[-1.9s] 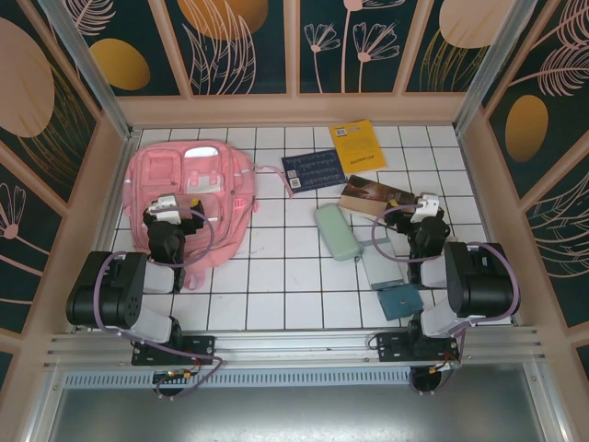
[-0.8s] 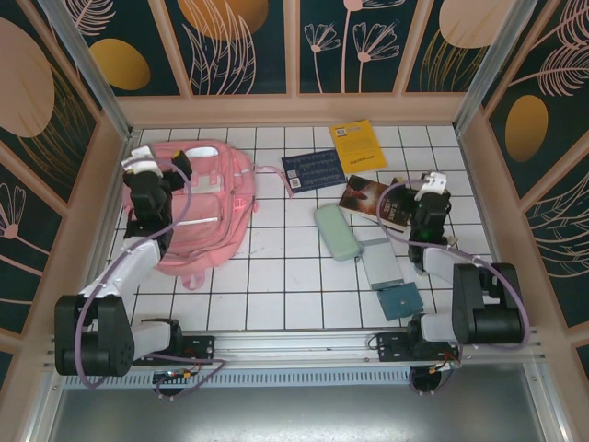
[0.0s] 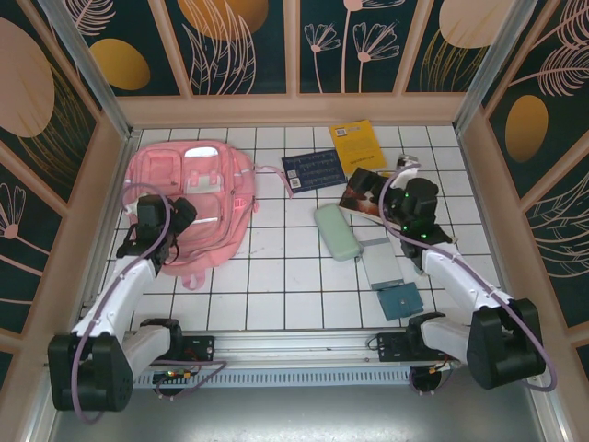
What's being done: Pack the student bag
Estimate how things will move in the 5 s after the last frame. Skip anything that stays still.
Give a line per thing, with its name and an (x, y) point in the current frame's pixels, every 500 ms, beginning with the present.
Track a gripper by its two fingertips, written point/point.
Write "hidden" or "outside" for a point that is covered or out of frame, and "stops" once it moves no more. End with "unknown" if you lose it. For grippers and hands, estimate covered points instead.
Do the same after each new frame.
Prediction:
pink backpack: (190, 207) (193, 204) (197, 199) (198, 197) (197, 196) (195, 201) (192, 205) stops
robot's left gripper: (161, 228)/(184, 207) (159, 258)/(179, 235) (199, 246)/(217, 232) (232, 231)/(255, 229) (238, 229)/(242, 229) (229, 233)/(230, 233) (224, 238)/(225, 238) stops
robot's right gripper: (358, 168)/(382, 174) (313, 186)/(339, 183) (292, 190)/(313, 186) (282, 195)/(300, 192) (283, 195)/(301, 192) (275, 201)/(287, 198) (265, 210)/(274, 208) (258, 205)/(268, 203) (253, 199)/(261, 197) (262, 198)/(262, 198) (258, 199)/(265, 197)

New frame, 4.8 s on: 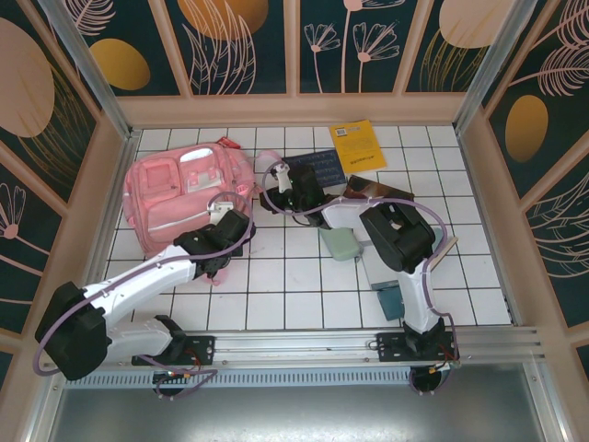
robot's right gripper: (260, 196)/(265, 194) (254, 200)/(262, 197) (256, 202)/(263, 200) (254, 196)/(261, 194) (253, 193)/(259, 191) (251, 191)/(262, 189) (247, 191)/(256, 191) (248, 195)/(256, 195) (253, 199)/(256, 200) (260, 196)/(263, 197) (262, 198)/(262, 198)

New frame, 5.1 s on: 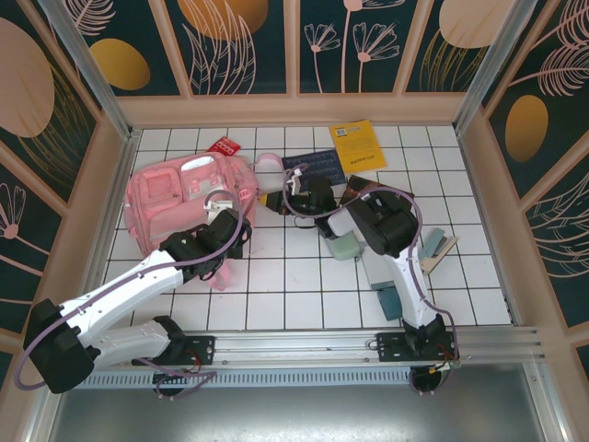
pink backpack: (190, 212) (192, 214) (193, 215) (194, 219) (194, 224) (194, 225) (194, 226) (194, 228) (196, 229) stops
robot's left gripper: (226, 235)/(227, 235) (229, 239)/(230, 239) (231, 242)/(232, 242) (232, 242)/(235, 242) (226, 208)/(238, 206) (245, 212)/(255, 211) (255, 205)/(256, 205) (253, 200)/(261, 199) (244, 220)/(257, 220) (256, 225)/(257, 225) (264, 205)/(265, 205)
robot's right gripper: (262, 199)/(262, 199) (261, 205)/(261, 205) (263, 218)/(263, 218) (260, 230)/(260, 230) (258, 241)/(258, 240) (259, 238)/(259, 238) (259, 241)/(259, 241) (256, 249)/(256, 249) (256, 247)/(256, 247) (260, 248)/(260, 248) (257, 254)/(257, 254)

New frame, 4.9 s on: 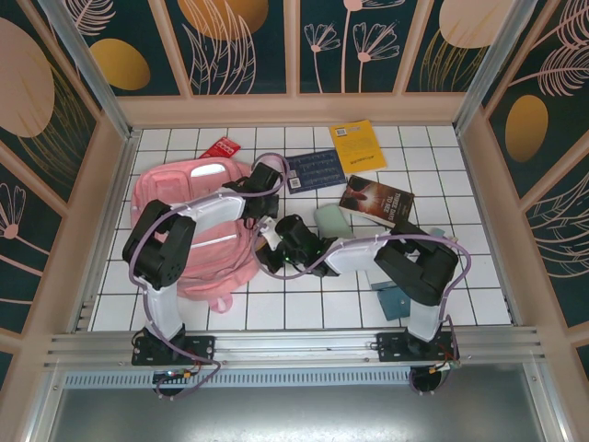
pink backpack: (200, 227) (201, 227) (200, 228) (204, 230) (207, 232) (208, 232) (206, 230) (207, 218) (212, 207) stops
robot's left gripper: (264, 208)/(265, 208) (259, 201)/(263, 201) (243, 221)/(253, 221) (247, 226)/(256, 227) (262, 235)/(270, 236) (267, 238)/(267, 239) (263, 228)/(264, 228) (264, 209)/(264, 209) (269, 179)/(270, 178) (260, 186)/(269, 184) (266, 220)/(279, 221)
robot's right gripper: (257, 252)/(257, 252) (257, 257)/(257, 256) (260, 259)/(260, 259) (263, 262)/(264, 262) (269, 258)/(269, 258) (268, 259)/(269, 259) (269, 259)/(269, 259) (256, 261)/(256, 261) (245, 267)/(245, 267) (250, 268)/(250, 267) (252, 268)/(252, 268)

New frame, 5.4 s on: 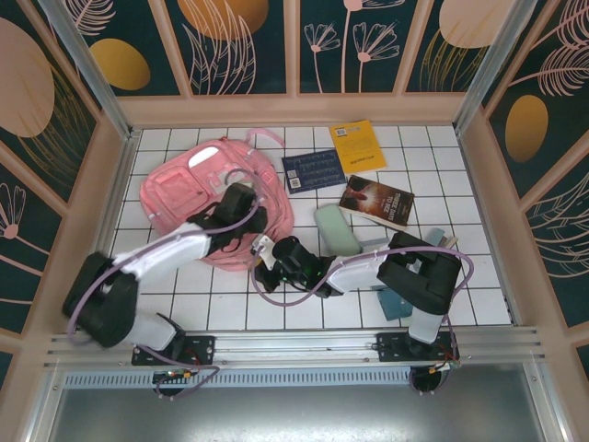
robot's left gripper: (250, 216)/(262, 215) (222, 251)/(230, 246) (232, 265)/(239, 262) (243, 273)/(251, 272) (242, 264)/(252, 262) (239, 264)/(249, 261) (244, 258)/(246, 257) (244, 261)/(245, 260) (246, 265)/(247, 265) (245, 262)/(246, 262) (229, 256)/(230, 256)
robot's right gripper: (252, 268)/(252, 268) (251, 273)/(257, 267) (267, 239)/(277, 234) (273, 222)/(285, 219) (277, 227)/(289, 225) (279, 230)/(291, 228) (280, 231)/(291, 229) (280, 231)/(292, 229) (275, 233)/(287, 233) (287, 224)/(287, 224) (306, 217)/(306, 217)

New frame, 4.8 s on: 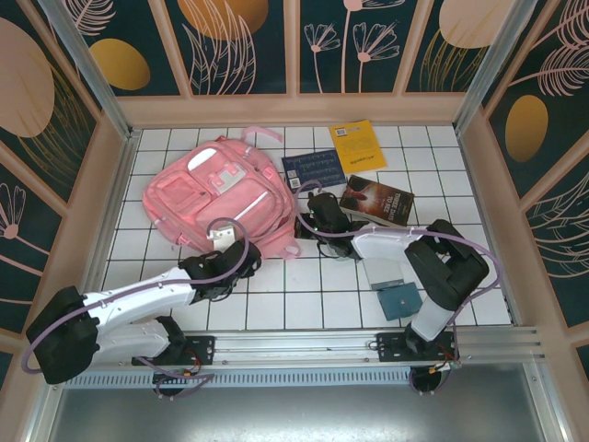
pink backpack: (219, 201) (212, 199) (223, 195) (224, 196) (227, 197) (232, 195) (236, 193) (231, 192) stops
navy blue notebook: (314, 171) (314, 171) (316, 168) (317, 167) (317, 165) (318, 159) stops
robot's left gripper: (237, 258)/(238, 257) (209, 262)/(210, 262) (248, 249)/(248, 249) (256, 251)/(257, 251) (255, 253)/(256, 253) (242, 250)/(243, 250) (259, 249)/(259, 249) (238, 245)/(239, 245) (240, 252)/(240, 252) (244, 258)/(245, 258) (244, 255)/(245, 255)
robot's right gripper: (300, 221)/(300, 221) (318, 215)/(319, 215) (280, 231)/(293, 232) (281, 233)/(295, 236) (297, 229)/(297, 229) (302, 223)/(302, 224) (306, 219)/(307, 219) (300, 222)/(300, 222) (299, 218)/(308, 220) (273, 228)/(283, 230) (266, 230)/(277, 233)

